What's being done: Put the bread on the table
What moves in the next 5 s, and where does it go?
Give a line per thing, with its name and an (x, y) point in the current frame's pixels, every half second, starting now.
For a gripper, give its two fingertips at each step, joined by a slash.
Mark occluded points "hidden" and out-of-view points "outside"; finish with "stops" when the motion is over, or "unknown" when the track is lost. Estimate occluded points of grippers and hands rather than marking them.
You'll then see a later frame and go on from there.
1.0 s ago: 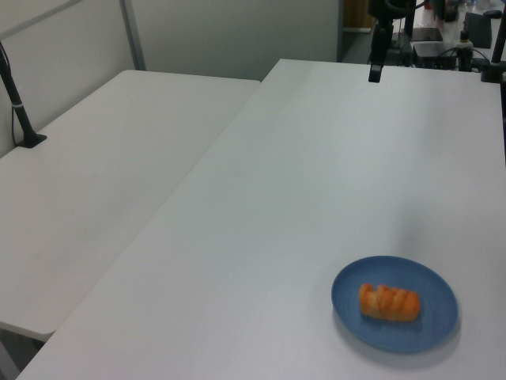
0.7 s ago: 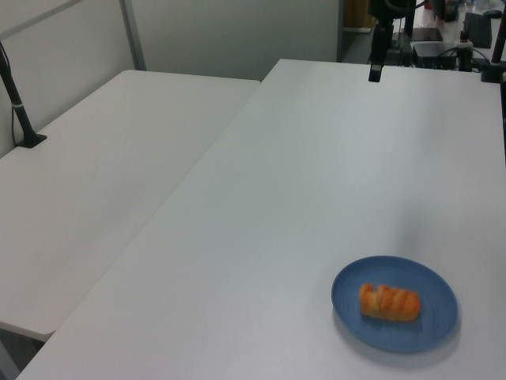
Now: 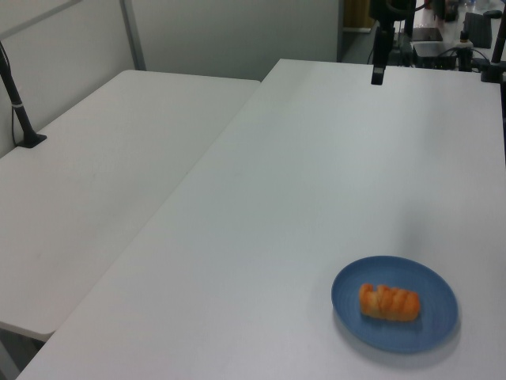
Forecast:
golden bread roll: (389, 303) (389, 303) (389, 303) (389, 303) (389, 303) (389, 304) (389, 305) (389, 283) (396, 212) (408, 127) (416, 94)
gripper: (379, 70)/(376, 84) (395, 91)/(398, 107) (420, 138)/(432, 160) (416, 207)/(430, 236) (403, 258)/(412, 293) (388, 287)/(393, 323) (387, 300)/(389, 319) (387, 290)/(388, 301) (395, 215)/(396, 225) (407, 130)/(407, 137) (415, 92)/(415, 97)

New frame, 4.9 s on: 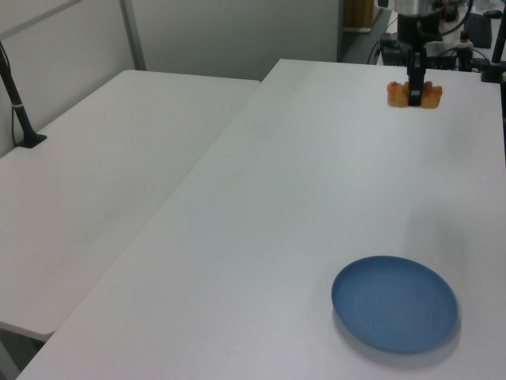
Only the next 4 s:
golden bread roll: (414, 95) (423, 88) (412, 118) (402, 145) (398, 156) stops
gripper: (413, 98)/(413, 104) (424, 90)/(424, 95) (409, 122)/(408, 130) (401, 147)/(400, 156) (398, 154)/(397, 166) (395, 135)/(393, 152) (392, 87)/(381, 104) (387, 75)/(377, 88) (379, 69)/(375, 82)

